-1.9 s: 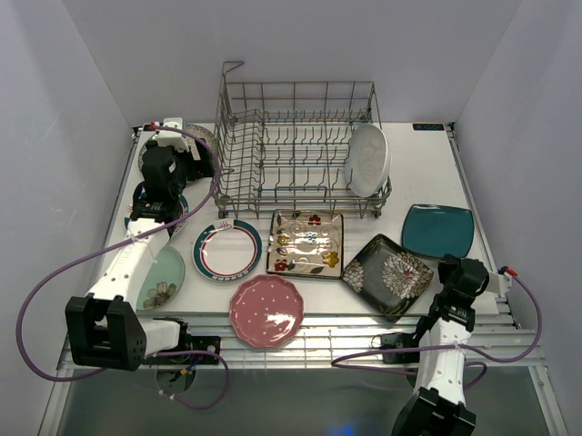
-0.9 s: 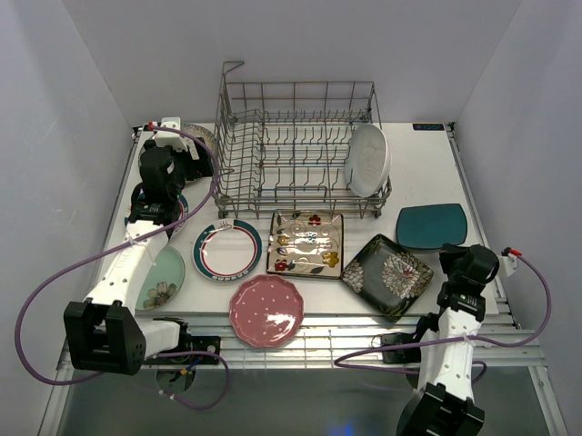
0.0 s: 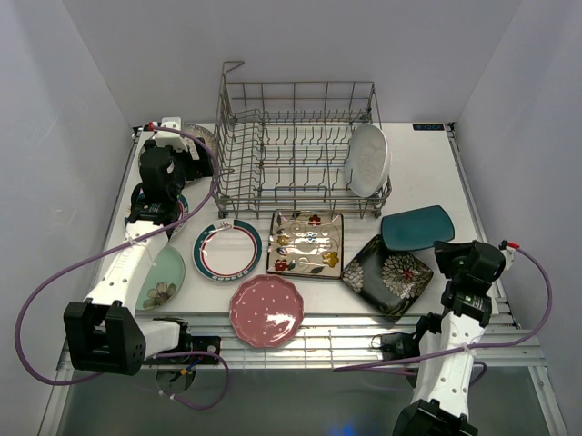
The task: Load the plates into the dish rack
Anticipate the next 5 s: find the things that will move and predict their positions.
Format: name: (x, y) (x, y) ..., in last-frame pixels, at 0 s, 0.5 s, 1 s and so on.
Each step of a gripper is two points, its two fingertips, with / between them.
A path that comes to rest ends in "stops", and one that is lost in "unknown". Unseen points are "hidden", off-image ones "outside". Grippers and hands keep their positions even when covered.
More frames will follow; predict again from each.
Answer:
robot's left gripper: (177, 153)/(208, 152) (176, 152)/(208, 152) (176, 152)/(208, 151) (176, 152)/(208, 151) (177, 151)/(209, 151) (213, 152)/(243, 169) (296, 199)/(311, 232) (337, 214)/(341, 248) (369, 229)/(365, 263) (389, 227)/(385, 257) (394, 234)/(394, 235)
robot's right gripper: (438, 242)/(438, 242) (428, 249)/(428, 250) (425, 251)/(425, 251) (424, 250)/(424, 251) (426, 245)/(426, 246) (433, 236)/(433, 236) (437, 231)/(437, 231) (439, 232)/(439, 232) (436, 234)/(436, 234) stops

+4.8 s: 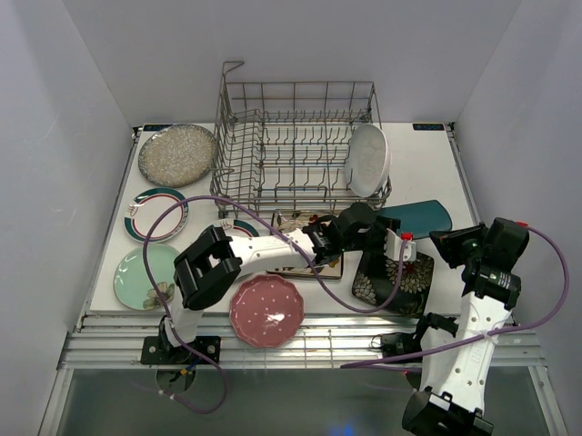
teal square plate: (413, 221) (414, 222) (410, 223) (405, 225) (408, 226) (413, 226) (413, 227) (413, 225) (414, 223) (420, 225) (436, 219)
robot's left gripper: (395, 224)/(394, 241) (395, 237)/(395, 238) (391, 245)/(391, 246) (388, 244)/(388, 245) (393, 243)/(392, 244) (396, 244)/(395, 244) (396, 244)/(396, 245) (396, 242)/(396, 242) (395, 240)/(395, 241) (402, 223)/(401, 248) (400, 241)/(398, 272)
robot's right gripper: (433, 233)/(433, 233) (433, 230)/(433, 232) (427, 224)/(431, 241) (425, 221)/(429, 241) (421, 224)/(426, 243) (421, 234)/(422, 239) (422, 234)/(423, 241) (422, 234)/(424, 241) (422, 238)/(423, 240) (429, 237)/(429, 239) (439, 240)/(440, 243)

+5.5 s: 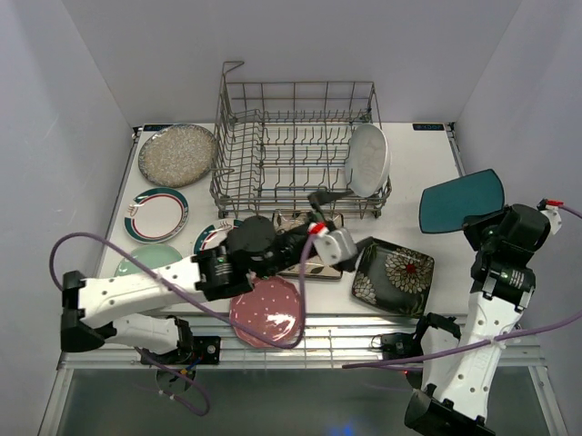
teal square plate: (462, 202) (468, 169) (472, 138) (465, 114) (431, 96) (379, 77) (336, 67) (337, 96) (342, 103) (346, 108) (349, 112)
robot's left gripper: (354, 192)/(372, 234) (258, 144)/(294, 171) (195, 131)/(231, 137) (190, 137)/(224, 139) (191, 140)/(225, 142) (191, 141)/(225, 142) (191, 140)/(225, 142) (192, 139)/(225, 141) (194, 144)/(227, 147) stops
robot's right gripper: (469, 218)/(471, 220) (479, 196)/(481, 197) (483, 157)/(485, 158) (483, 132)/(485, 133) (447, 107)/(449, 109) (388, 97)/(390, 98) (352, 75)/(354, 75) (348, 91)/(350, 91) (355, 86)/(358, 86) (354, 91)/(356, 91) (356, 98)/(358, 98)

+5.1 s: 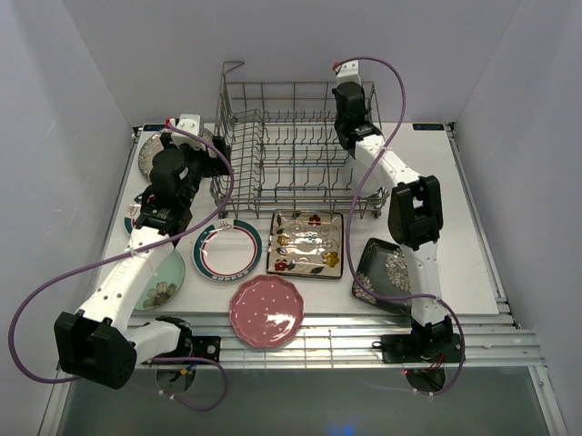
robot's left gripper: (195, 143)/(228, 146) (196, 143)/(229, 147) (196, 144)/(229, 147) (198, 145)/(230, 148) (198, 145)/(230, 148) (198, 145)/(230, 148) (200, 144)/(233, 149) (208, 145)/(239, 152) (217, 148)/(246, 158) (221, 149)/(250, 161) (222, 151)/(250, 163)
robot's right gripper: (357, 95)/(359, 95) (356, 93)/(358, 92) (355, 96)/(357, 96) (346, 92)/(367, 89) (343, 87)/(368, 85) (339, 75)/(371, 72) (354, 116)/(385, 119) (375, 167)/(402, 171) (385, 214)/(408, 225) (390, 243)/(408, 265) (390, 254)/(405, 278)

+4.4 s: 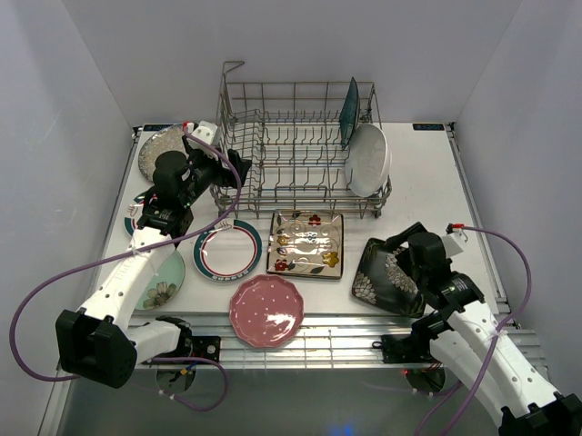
black floral square plate: (393, 277) (393, 277) (393, 277) (393, 277) (394, 274) (401, 259) stops
robot's right gripper: (390, 239)/(408, 260) (390, 252)/(405, 276) (386, 269)/(393, 278) (391, 263)/(391, 263) (402, 254)/(402, 254) (405, 234)/(405, 234) (409, 236)/(409, 236) (411, 236)/(413, 240) (403, 240)/(417, 264) (400, 252)/(415, 277) (400, 266)/(414, 292)

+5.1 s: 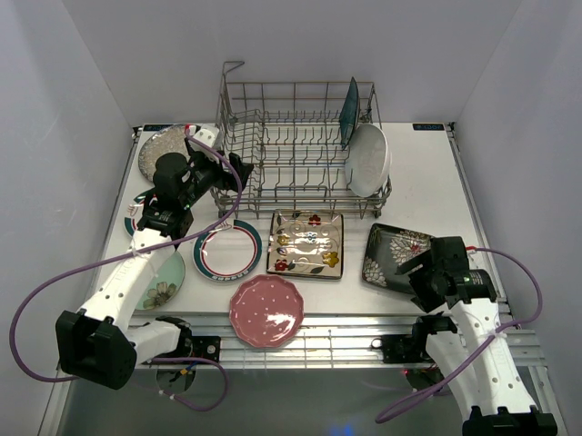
black floral square plate: (400, 260) (400, 260) (398, 256) (397, 251) (398, 251) (398, 250) (396, 248) (400, 248) (409, 251) (427, 242) (442, 231)
robot's right gripper: (398, 273)/(412, 298) (393, 283)/(407, 307) (389, 269)/(398, 292) (395, 266)/(400, 286) (405, 267)/(409, 285) (405, 268)/(407, 282) (405, 272)/(405, 275) (416, 270)/(416, 272) (425, 272)/(426, 273) (446, 256)/(446, 257) (467, 244)/(468, 246)

